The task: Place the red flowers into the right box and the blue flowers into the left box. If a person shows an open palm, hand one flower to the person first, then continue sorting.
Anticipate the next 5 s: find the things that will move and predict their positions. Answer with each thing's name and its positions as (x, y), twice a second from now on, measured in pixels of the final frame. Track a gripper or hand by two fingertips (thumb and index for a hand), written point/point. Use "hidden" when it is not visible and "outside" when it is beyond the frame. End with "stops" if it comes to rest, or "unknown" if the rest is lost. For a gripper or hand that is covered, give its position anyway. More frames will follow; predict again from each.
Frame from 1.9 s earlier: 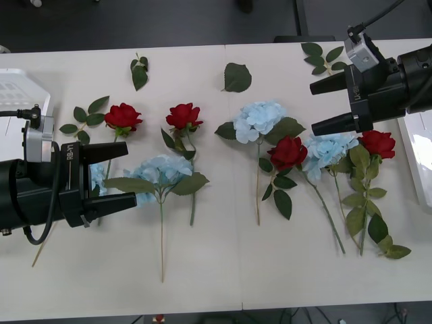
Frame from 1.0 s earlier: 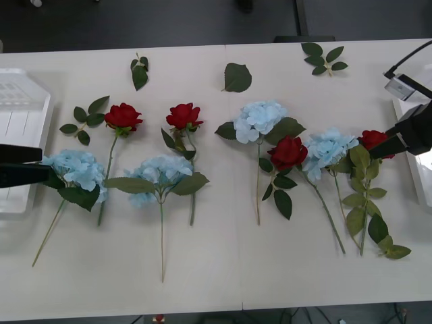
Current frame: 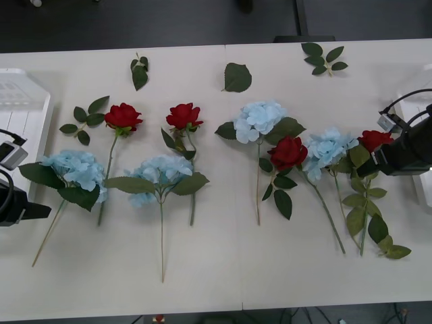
red rose with leafy stem: (368, 181) (368, 181) (365, 181) (361, 181) (365, 177) (416, 111) hidden hidden (428, 109) stops
blue hydrangea: (67, 189) (67, 189) (67, 189) (67, 189) (67, 189) (67, 189) (67, 189) (71, 181) (33, 130) (6, 106) (5, 118)
robot's left gripper: (46, 211)/(17, 195) (59, 211)/(32, 196) (64, 208)/(36, 192) (69, 209)/(42, 193) (78, 215)/(53, 198) (82, 216)/(56, 199) (70, 210)/(63, 206) (67, 205)/(67, 205) (15, 147)/(14, 147) outside outside
robot's right gripper: (361, 173)/(391, 172) (351, 169)/(381, 169) (339, 170)/(368, 171) (351, 169)/(358, 169) (365, 165)/(365, 165) (422, 94)/(423, 94) outside outside outside outside (371, 137)/(399, 128)

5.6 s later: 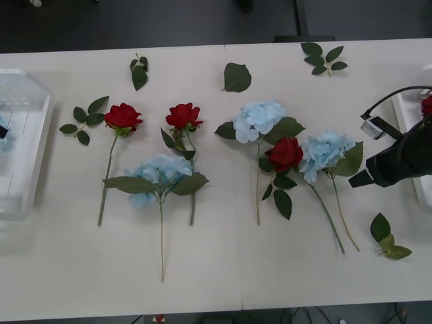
red rose: (117, 147) (117, 147) (117, 147) (117, 147) (115, 144) (115, 136) (84, 55) (145, 47) (209, 46) (251, 45) (253, 45)
robot's left gripper: (1, 133)/outside (89, 137)/(55, 129) (127, 158)/(96, 147) (122, 168)/(98, 160) (111, 163)/(110, 162) (107, 150)/(107, 150) (78, 76)/(77, 76) (155, 69)/(155, 69) (221, 63)/(221, 63) (265, 58)/(264, 58) (267, 57)/(266, 57)
robot's right gripper: (352, 181)/(376, 168) (345, 193)/(373, 178) (328, 191)/(353, 178) (338, 187)/(346, 183) (336, 188)/(347, 183) (349, 185)/(376, 172) (330, 189)/(358, 178) (327, 188)/(350, 179) (340, 167)/(340, 149) (287, 142)/(288, 126) (271, 142)/(273, 135)

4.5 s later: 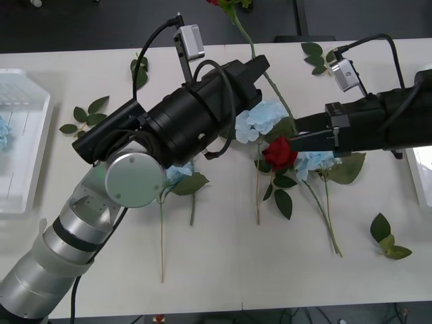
red rose: (251, 45) (253, 45) (253, 43) (252, 43) (287, 49) (423, 39) hidden hidden hidden hidden hidden
blue hydrangea: (159, 194) (159, 194) (159, 194) (159, 194) (159, 194) (159, 194) (159, 194) (159, 194) (158, 193) (158, 193) (132, 177)
robot's left gripper: (265, 58)/(264, 58) (267, 57)/(266, 57) (266, 53)/(266, 53) (274, 38)/(250, 52) (254, 47)/(232, 66) (163, 136)/(146, 136) (149, 222)/(120, 226) (170, 233)/(136, 231) (176, 222)/(142, 218) (166, 219)/(159, 217) (156, 211)/(155, 211)
robot's right gripper: (287, 142)/(288, 126) (271, 142)/(273, 135) (271, 138)/(272, 138) (271, 137)/(271, 137) (307, 138)/(307, 138) outside outside outside outside (398, 150)/(426, 149) (342, 158)/(374, 157)

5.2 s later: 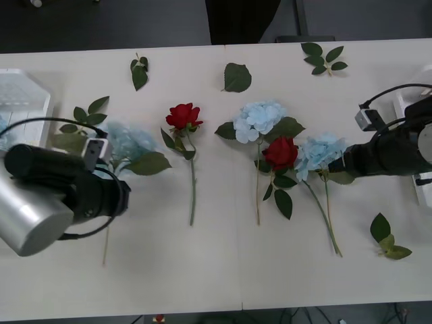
blue hydrangea: (114, 167) (28, 122) (8, 123) (13, 129) (16, 134) stops
blue hydrangea: (328, 173) (328, 173) (328, 173) (330, 173) (337, 164) (369, 122) hidden hidden hidden hidden hidden
human hand: outside outside (182, 12)/(188, 20) (195, 6)/(201, 11) (205, 4)/(212, 10) (198, 20)/(217, 38) (208, 20)/(227, 38) (217, 21)/(237, 38) (226, 22)/(247, 38) outside outside
robot's left gripper: (113, 194)/(113, 194) outside outside outside outside (26, 153)/outside (66, 165)/(28, 149) stops
robot's right gripper: (332, 169)/(365, 166) (322, 180)/(357, 175) (311, 182)/(346, 178) (324, 184)/(340, 181) (330, 183)/(331, 183) (371, 137)/(371, 137) (328, 115)/(328, 115) (334, 42)/(335, 42) outside outside outside

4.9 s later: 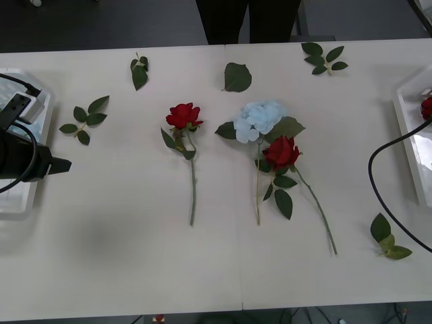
red rose: (297, 178) (297, 178) (297, 178) (297, 178) (297, 178) (297, 178) (297, 178) (297, 177) (298, 170) (299, 163) (330, 83)
blue hydrangea: (260, 140) (260, 140) (260, 140) (260, 140) (260, 140) (260, 140) (260, 140) (260, 140) (260, 140) (260, 140) (261, 130)
human hand: outside outside outside outside outside outside outside (206, 13)/(222, 31) (198, 33)/(214, 54) (191, 53)/(205, 76) (187, 56)/(200, 79)
robot's left gripper: (66, 165)/(29, 149) (66, 165)/(29, 149) (66, 165)/(29, 149) (66, 165)/(29, 149) (66, 165)/(29, 149) (66, 165)/(29, 149) (95, 161)/(59, 147) (154, 152)/(118, 143) (164, 148)/(127, 140) stops
robot's right gripper: outside outside outside (275, 100)/(296, 80) (318, 158)/(339, 135) (323, 189)/(349, 168) (303, 199)/(331, 182) (303, 199)/(321, 190) (314, 193)/(314, 193) (313, 189)/(313, 189) (353, 97)/(353, 97)

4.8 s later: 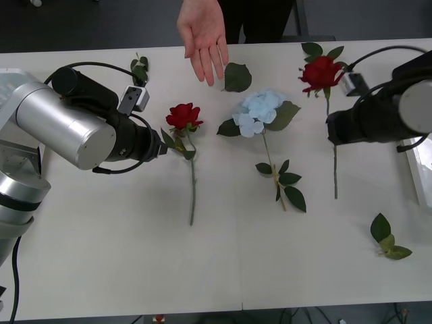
red rose: (325, 105) (337, 51) (261, 4) hidden hidden hidden hidden hidden hidden hidden hidden
human hand: (188, 57)/(202, 80) (186, 54)/(198, 78) (226, 1)/(236, 7) outside outside outside outside outside outside outside outside
robot's left gripper: (164, 148)/(127, 140) (164, 148)/(127, 140) (164, 149)/(127, 140) (164, 148)/(127, 140) (164, 148)/(127, 140) (164, 148)/(127, 140) (164, 148)/(127, 140) (164, 149)/(127, 140) (164, 149)/(127, 140) (167, 154)/(130, 145) (202, 149)/(167, 147)
robot's right gripper: (328, 138)/(328, 138) (337, 50)/(337, 50) outside outside outside outside (223, 11)/(251, 6) (277, 108)/(304, 94) (291, 143)/(324, 130) (265, 148)/(299, 140) (259, 147)/(292, 140)

